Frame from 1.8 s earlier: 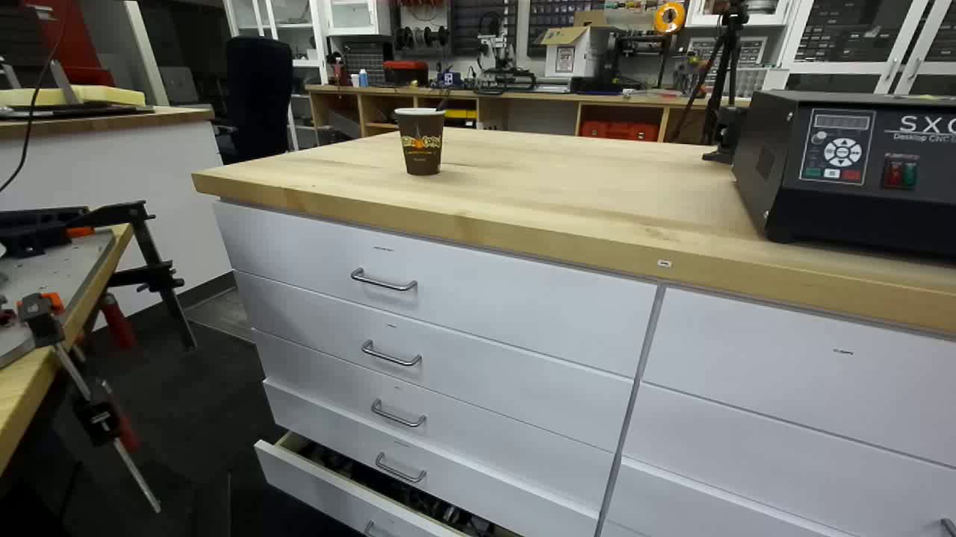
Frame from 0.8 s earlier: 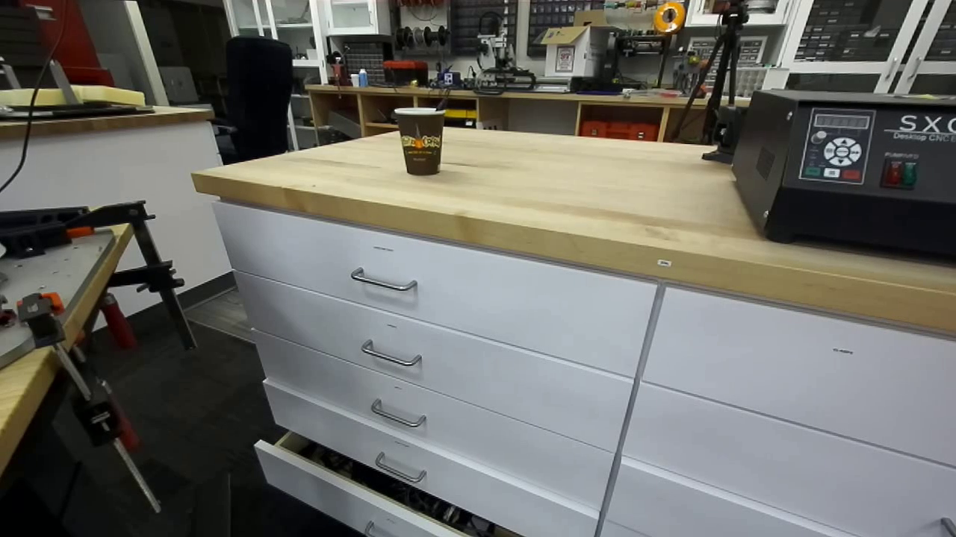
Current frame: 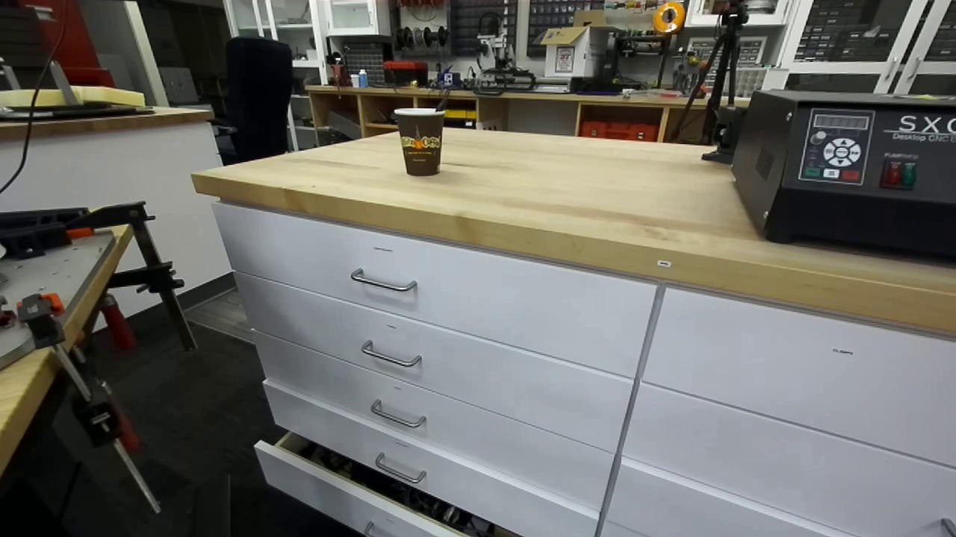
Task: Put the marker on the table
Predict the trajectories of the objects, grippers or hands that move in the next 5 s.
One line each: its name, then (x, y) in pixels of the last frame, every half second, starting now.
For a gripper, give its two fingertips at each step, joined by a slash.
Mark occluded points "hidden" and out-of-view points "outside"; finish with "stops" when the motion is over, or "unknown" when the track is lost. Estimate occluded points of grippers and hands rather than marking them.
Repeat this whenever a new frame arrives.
black robot gripper: outside outside (420, 48)/(438, 46) (420, 85)/(441, 80) (420, 92)/(439, 90) (418, 94)/(438, 92) (426, 106)/(448, 101) (438, 107)/(455, 101) (446, 107)/(457, 101) (441, 107)/(454, 101) (430, 106)/(448, 101)

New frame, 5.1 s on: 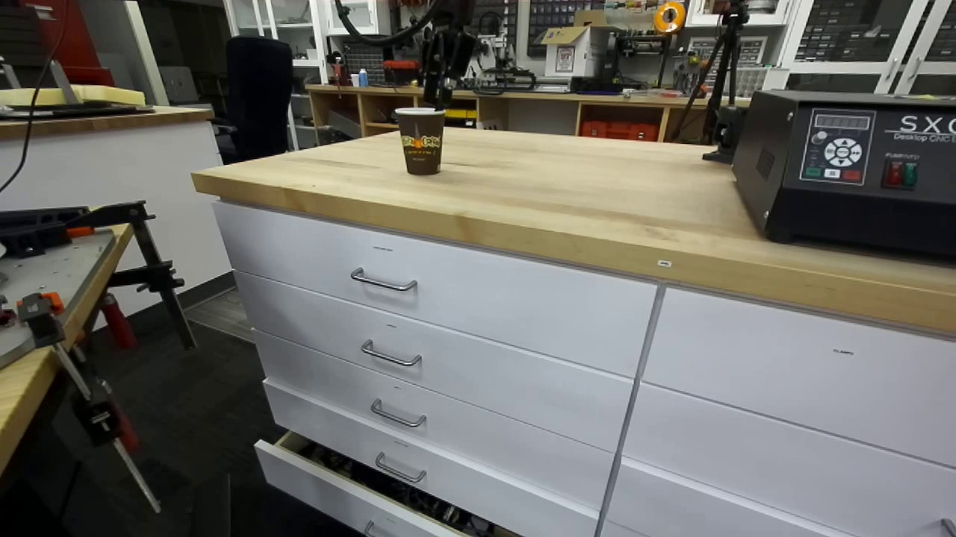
marker: (429, 131) (429, 131) (429, 131) (429, 131) (429, 131) (429, 131) (429, 130) (431, 127) (432, 112) (412, 85) (379, 54)
black robot gripper: (429, 106)/(447, 101) (431, 105)/(443, 101) (432, 104)/(441, 101) (432, 104)/(441, 101) (432, 104)/(441, 101) (434, 104)/(442, 101) (436, 104)/(445, 101) (439, 102)/(448, 99) (436, 91)/(445, 88) (414, 65)/(423, 62) (380, 30)/(389, 28)

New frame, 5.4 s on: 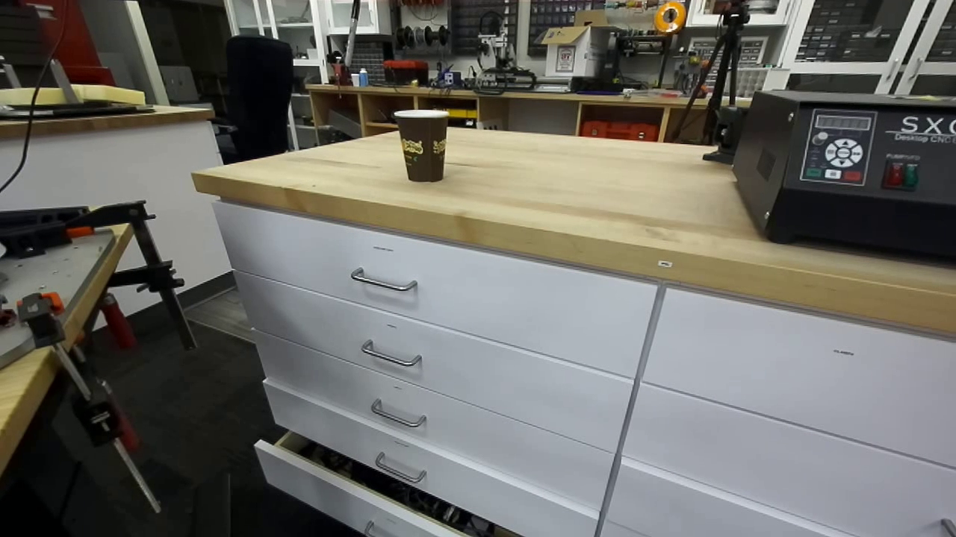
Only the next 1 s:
marker: (353, 28) (346, 61) (339, 94)
black robot gripper: (353, 3)/(361, 2) (344, 37)/(353, 35) (336, 72)/(345, 69)

